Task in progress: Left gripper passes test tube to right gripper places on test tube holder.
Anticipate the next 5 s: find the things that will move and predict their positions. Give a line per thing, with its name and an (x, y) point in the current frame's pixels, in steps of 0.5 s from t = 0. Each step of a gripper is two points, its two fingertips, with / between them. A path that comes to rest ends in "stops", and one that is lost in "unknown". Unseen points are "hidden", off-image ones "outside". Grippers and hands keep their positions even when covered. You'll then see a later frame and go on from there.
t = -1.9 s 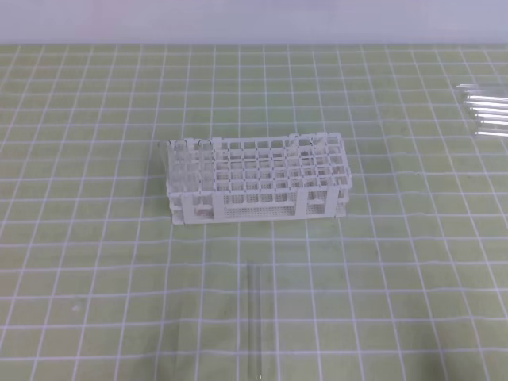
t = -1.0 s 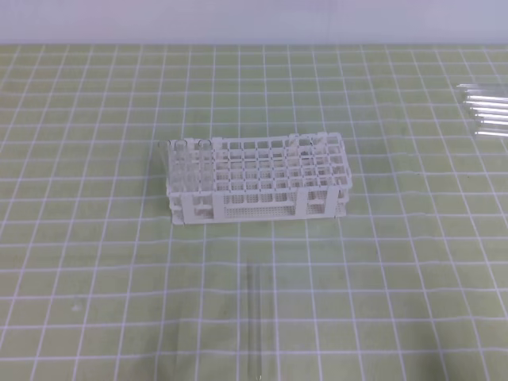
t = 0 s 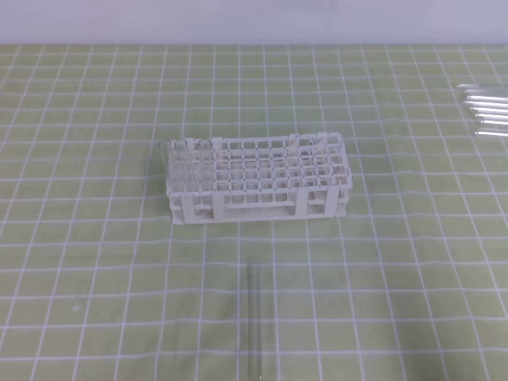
left gripper: outside outside outside outside (202, 274)/(205, 286) (266, 305)/(285, 314) (251, 310)/(292, 321) (245, 332)/(285, 343) (240, 354)/(277, 364) (239, 357)/(274, 366) (240, 353)/(268, 360)

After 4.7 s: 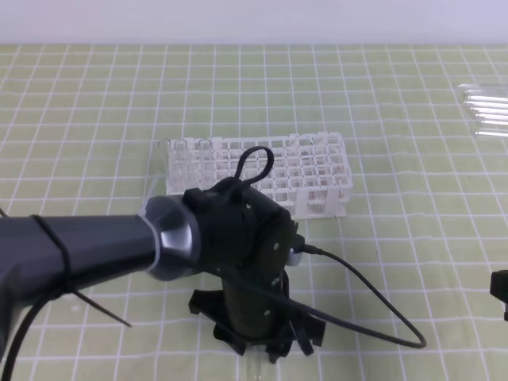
clear glass test tube: (255, 322) (256, 322) (257, 322) (276, 275) (237, 176) (182, 182) (177, 171) (171, 160) (180, 162) (179, 162) (177, 158)
left gripper: (240, 352)/(274, 361) (240, 353)/(265, 360) (240, 353)/(256, 359) (257, 309)/(271, 314) (218, 210)/(231, 221) (171, 223)/(191, 232) (171, 207)/(191, 217) (164, 196)/(185, 206) (172, 198)/(194, 208) (174, 198)/(195, 208) (174, 195)/(196, 204)
right gripper: (491, 286)/(494, 274) (490, 286)/(493, 273) (490, 286)/(493, 273) (490, 286)/(493, 273) (483, 260)/(487, 246) (393, 213)/(398, 199) (300, 123)/(309, 113) (257, 106)/(269, 96) (182, 109)/(240, 81) (148, 109)/(218, 80) (136, 106)/(205, 82)

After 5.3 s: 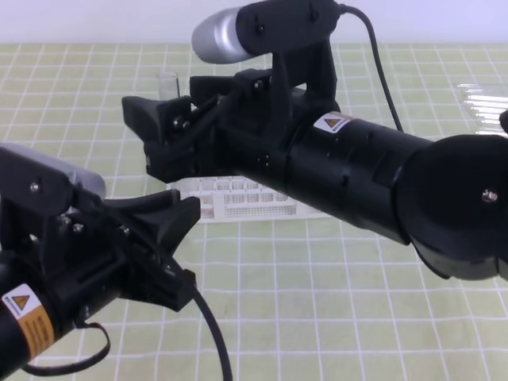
clear glass test tube: (176, 156) (176, 156) (182, 156) (184, 158) (184, 157) (184, 156) (184, 164) (183, 169) (183, 170) (184, 169) (238, 143)
left gripper: (175, 193)/(196, 202) (175, 193)/(196, 202) (176, 194)/(197, 203) (178, 196)/(200, 205) (154, 183)/(191, 197) (73, 172)/(118, 197) (19, 266)/(41, 296) (95, 347)/(111, 363) stops
right gripper: (125, 102)/(194, 82) (132, 90)/(183, 77) (144, 86)/(171, 79) (147, 87)/(168, 80) (143, 85)/(165, 77) (139, 82)/(160, 73) (135, 92)/(155, 82) (131, 99)/(151, 88) (129, 103)/(149, 91) (130, 102)/(150, 90) (200, 75)/(219, 65)

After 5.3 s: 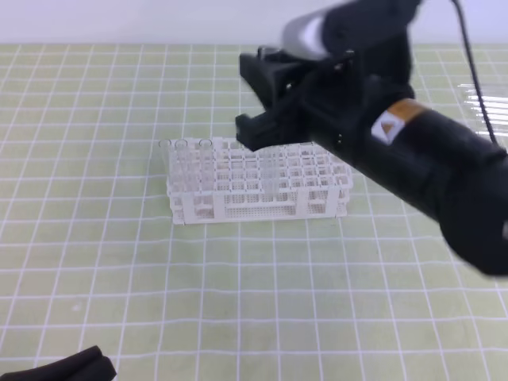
clear glass test tube: (270, 127) (255, 112) (234, 121) (225, 136) (221, 148) (221, 151) (221, 162) (222, 177) stops
left gripper: (95, 350)/(109, 363) (95, 350)/(109, 363) (95, 350)/(109, 363) (95, 349)/(108, 362) (93, 347)/(106, 360) (92, 346)/(106, 359) (92, 345)/(105, 358) (92, 345)/(105, 358) (91, 344)/(104, 356) (89, 343)/(102, 354) (80, 334)/(94, 345)
right gripper: (242, 59)/(261, 50) (233, 49)/(251, 41) (214, 64)/(230, 56) (203, 81)/(218, 74) (198, 95)/(212, 88) (198, 98)/(212, 91) (197, 110)/(211, 103) (196, 114)/(217, 104) (243, 88)/(260, 78) (301, 55)/(312, 47) (382, 115)/(394, 106)

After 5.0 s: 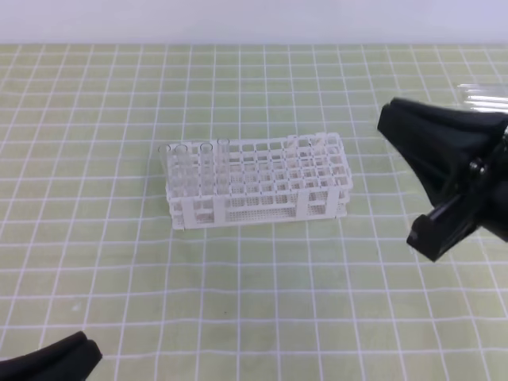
left gripper: (81, 335)/(95, 346) (74, 329)/(88, 340) (72, 328)/(86, 338) (72, 328)/(86, 337) (71, 327)/(85, 337) (61, 320)/(76, 330) outside outside outside outside outside

